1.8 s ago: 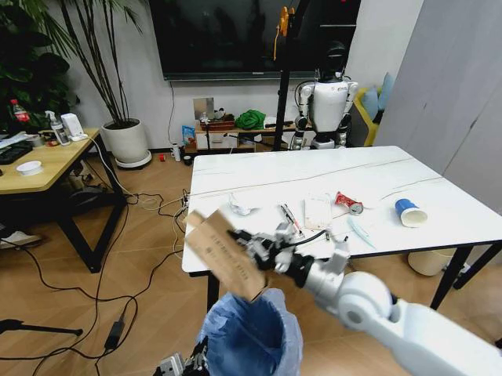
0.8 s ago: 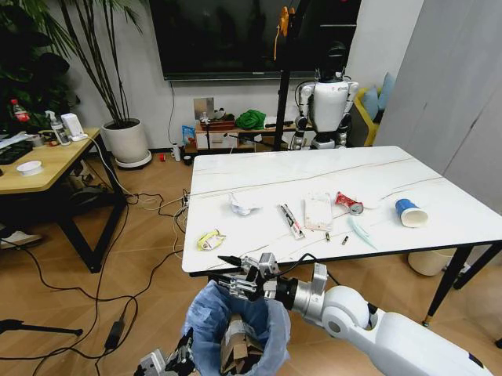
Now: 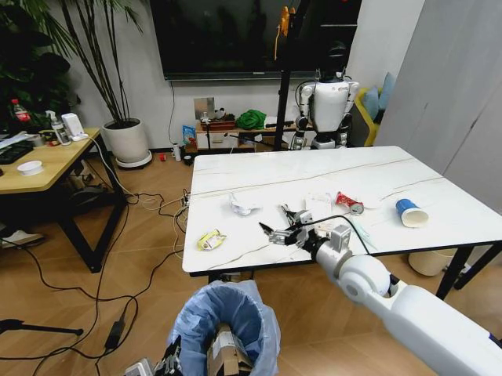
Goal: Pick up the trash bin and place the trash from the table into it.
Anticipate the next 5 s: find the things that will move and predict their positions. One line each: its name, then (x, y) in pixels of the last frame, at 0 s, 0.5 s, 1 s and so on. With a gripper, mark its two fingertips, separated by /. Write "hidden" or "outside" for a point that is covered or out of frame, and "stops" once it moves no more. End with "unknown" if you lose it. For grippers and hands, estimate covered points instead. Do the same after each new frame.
trash bin with blue liner: (225, 335) (224, 331) (220, 329) (219, 329) (220, 328) (221, 326) (223, 324) (232, 327) (242, 330) (248, 331) (247, 328)
brown cardboard piece: (227, 354) (227, 349) (223, 346) (221, 346) (222, 346) (224, 344) (225, 342) (234, 345) (244, 348) (249, 350) (248, 348)
long black and white package: (293, 222) (293, 222) (293, 222) (292, 222) (293, 217) (297, 196) (302, 175) (285, 224) (268, 272) (257, 303) (259, 318)
left gripper: (178, 336)/(182, 338) (177, 332)/(180, 334) (172, 329)/(176, 331) (171, 329)/(175, 331) (172, 329)/(176, 330) (174, 327)/(178, 328) (177, 325)/(180, 327) (186, 327)/(190, 329) (196, 329)/(200, 331) (203, 330)/(207, 332) (201, 328)/(205, 330)
right gripper: (259, 222)/(282, 206) (286, 219)/(309, 206) (286, 230)/(307, 220) (283, 232)/(302, 224) (290, 227)/(299, 223) (303, 208)/(309, 205) (315, 189)/(318, 186) (303, 232)/(305, 230) (291, 276)/(293, 273) (282, 306)/(283, 300) (278, 318)/(280, 297)

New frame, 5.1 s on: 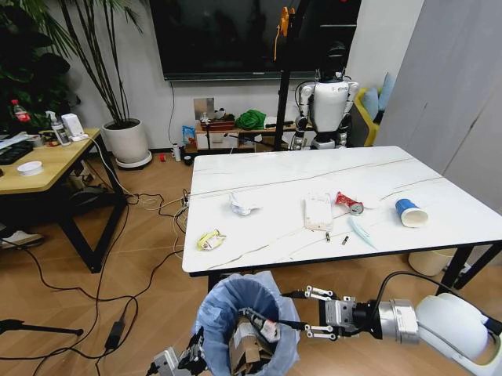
trash bin with blue liner: (247, 327) (230, 331) (222, 335) (210, 332) (207, 333) (203, 335) (201, 334) (201, 333) (203, 333) (208, 326) (212, 321)
brown cardboard piece: (248, 347) (231, 350) (223, 355) (212, 352) (208, 354) (203, 355) (202, 354) (202, 353) (204, 352) (209, 345) (214, 341)
long black and white package: (260, 324) (245, 330) (238, 337) (226, 334) (223, 336) (219, 337) (218, 337) (217, 336) (219, 335) (223, 326) (228, 321)
yellow wrapper: (211, 240) (211, 240) (211, 240) (211, 240) (211, 240) (211, 240) (208, 239) (205, 238) (210, 223) (201, 230) (201, 263)
left gripper: (200, 327)/(204, 329) (184, 330)/(187, 331) (176, 337)/(180, 338) (163, 337)/(166, 339) (159, 338)/(163, 339) (153, 338)/(157, 340) (152, 338)/(156, 339) (152, 337)/(156, 339) (155, 336)/(159, 337) (161, 328)/(165, 330) (166, 324)/(170, 326)
right gripper: (277, 321)/(280, 295) (284, 255)/(306, 227) (254, 226)/(280, 211) (224, 236)/(250, 222) (196, 243)/(218, 229) (196, 245)/(217, 232) (200, 243)/(214, 234) (205, 240)/(210, 235) (213, 225)/(216, 223) (206, 233)/(208, 230) (208, 264)/(210, 260)

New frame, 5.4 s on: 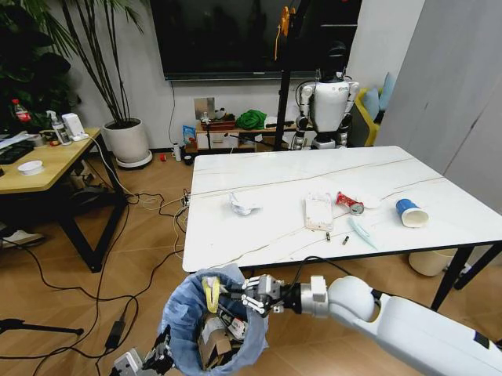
trash bin with blue liner: (214, 321) (218, 323) (215, 329) (214, 331) (213, 332) (211, 332) (209, 330) (209, 330) (207, 329) (207, 328) (216, 329)
brown cardboard piece: (216, 342) (220, 345) (217, 352) (216, 353) (214, 354) (212, 354) (210, 352) (210, 352) (210, 350) (209, 349) (218, 350)
long black and white package: (230, 322) (234, 324) (231, 331) (230, 333) (229, 335) (227, 334) (226, 332) (226, 332) (225, 330) (225, 330) (234, 331)
yellow wrapper: (212, 294) (208, 318) (205, 327) (204, 329) (203, 330) (201, 330) (199, 327) (199, 327) (198, 326) (198, 325) (206, 325)
crumpled white paper: (245, 204) (245, 204) (245, 204) (245, 204) (245, 204) (245, 204) (245, 204) (245, 204) (242, 204) (240, 204) (240, 194)
left gripper: (167, 325)/(171, 327) (171, 327)/(175, 328) (168, 334)/(172, 336) (167, 336)/(171, 338) (166, 338)/(170, 340) (163, 338)/(167, 339) (162, 335)/(166, 337) (161, 335)/(165, 337) (160, 334)/(164, 336) (160, 334)/(164, 335) (169, 333)/(173, 334)
right gripper: (220, 294)/(221, 287) (244, 305)/(242, 272) (241, 254)/(260, 225) (237, 226)/(257, 207) (233, 209)/(253, 197) (228, 209)/(246, 198) (227, 208)/(243, 198) (228, 210)/(242, 201) (234, 209)/(241, 205) (239, 209)/(243, 206) (241, 200)/(244, 198)

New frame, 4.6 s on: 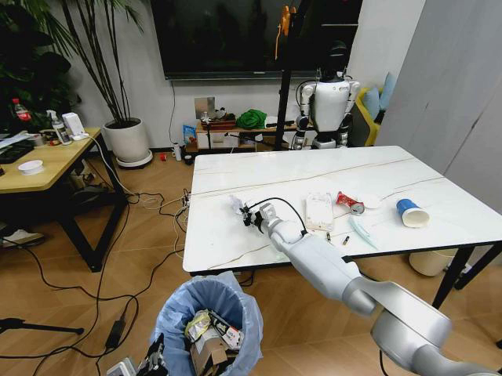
trash bin with blue liner: (207, 328) (219, 329) (230, 328) (238, 331) (240, 333) (239, 331) (238, 332) (237, 333) (225, 334) (214, 335) (202, 336)
brown cardboard piece: (209, 349) (220, 350) (230, 350) (237, 350) (239, 352) (239, 355) (240, 355) (240, 356) (229, 359) (219, 361) (208, 364)
long black and white package: (225, 330) (236, 331) (245, 330) (252, 334) (254, 335) (253, 336) (253, 337) (253, 338) (242, 342) (232, 346) (222, 350)
yellow wrapper: (198, 325) (208, 325) (218, 325) (228, 328) (230, 329) hidden hidden (230, 327) (218, 327) (206, 327) (194, 327)
crumpled white paper: (239, 204) (240, 192) (255, 212) (268, 265) (253, 305) (227, 324) (225, 333) (223, 342) (213, 343) (203, 345) (193, 347)
left gripper: (160, 334)/(164, 335) (172, 333)/(176, 334) (183, 331)/(187, 333) (193, 332)/(197, 334) (196, 333)/(200, 335) (195, 334)/(199, 335) (194, 335)/(198, 337) (193, 336)/(197, 338) (183, 336)/(187, 337) (173, 335)/(176, 337) (162, 334)/(166, 336)
right gripper: (240, 209)/(243, 207) (241, 198)/(244, 196) (257, 219)/(260, 217) (271, 273)/(273, 270) (252, 320)/(256, 317) (227, 339)/(235, 331) (229, 337)/(243, 316) (231, 334)/(251, 302) (273, 309)/(298, 283) (316, 284)/(345, 265) (359, 258)/(392, 247)

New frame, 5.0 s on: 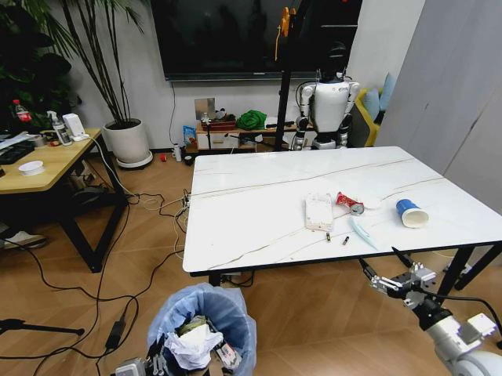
trash bin with blue liner: (202, 336) (205, 340) (207, 341) (208, 339) (207, 339) (206, 339) (207, 339) (208, 339) (208, 339) (209, 339) (210, 343)
long black and white package: (222, 350) (226, 352) (228, 352) (229, 350) (228, 349) (228, 349) (228, 350) (229, 350) (229, 350) (229, 350) (231, 356)
yellow wrapper: (194, 327) (195, 332) (197, 333) (198, 332) (197, 330) (197, 330) (197, 331) (198, 331) (198, 331) (198, 332) (200, 337)
crumpled white paper: (193, 347) (195, 351) (197, 351) (198, 350) (197, 349) (196, 349) (197, 349) (198, 349) (198, 349) (198, 350) (200, 355)
light blue face mask: (364, 232) (364, 232) (364, 232) (364, 232) (364, 232) (364, 232) (357, 232) (328, 232) (300, 232) (287, 233) (285, 233)
left gripper: (162, 334)/(166, 336) (165, 340)/(169, 341) (166, 341)/(170, 342) (167, 339)/(171, 341) (166, 339)/(170, 340) (166, 339)/(170, 340) (166, 339)/(170, 341) (167, 340)/(171, 342) (168, 340)/(172, 342) (168, 340)/(172, 342) (170, 345)/(174, 347)
right gripper: (359, 258)/(392, 247) (356, 264)/(389, 253) (354, 267)/(387, 257) (352, 269)/(385, 258) (355, 269)/(388, 260) (362, 267)/(396, 259) (362, 267)/(395, 259) (362, 268)/(395, 260) (361, 267)/(394, 259) (356, 263)/(390, 254) (343, 251)/(374, 239)

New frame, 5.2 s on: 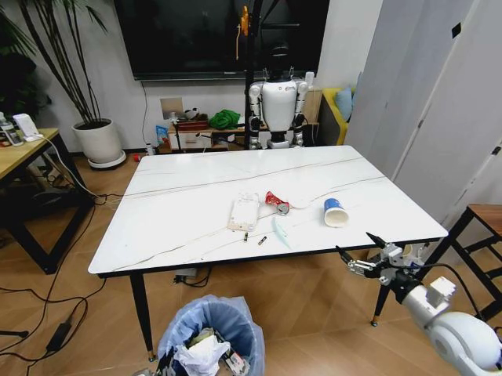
trash bin with blue liner: (211, 345) (210, 348) (205, 348) (202, 346) (202, 346) (203, 345) (213, 340) (224, 335) (224, 342) (224, 345) (212, 341)
brown cardboard piece: (217, 372) (216, 374) (211, 373) (208, 371) (208, 371) (209, 370) (218, 365) (229, 359) (228, 367) (229, 371) (218, 367)
long black and white package: (232, 360) (231, 361) (226, 360) (223, 358) (223, 358) (224, 355) (233, 350) (245, 344) (244, 352) (245, 359) (235, 354)
yellow wrapper: (202, 340) (200, 342) (195, 342) (192, 342) (192, 342) (193, 340) (203, 335) (214, 329) (214, 336) (215, 342) (203, 339)
crumpled white paper: (202, 358) (200, 360) (195, 359) (192, 358) (192, 358) (193, 356) (203, 350) (214, 344) (214, 351) (214, 356) (202, 353)
light blue face mask: (285, 233) (285, 233) (285, 233) (285, 232) (285, 230) (289, 226) (285, 262) (278, 308) (272, 304) (245, 317) (219, 324)
left gripper: (171, 348)/(175, 349) (169, 351)/(173, 353) (164, 352)/(168, 353) (161, 351)/(165, 352) (162, 351)/(166, 352) (163, 349)/(167, 351) (172, 344)/(176, 345) (184, 337)/(188, 339) (183, 344)/(187, 345) (182, 349)/(186, 350) (171, 346)/(175, 347)
right gripper: (336, 245)/(366, 232) (306, 233)/(331, 221) (285, 231)/(307, 221) (274, 235)/(294, 225) (278, 233)/(290, 227) (286, 229)/(290, 227) (287, 269)/(290, 266) (287, 318)/(290, 315) (280, 314)/(283, 310) (254, 327)/(256, 323) (228, 334)/(231, 330)

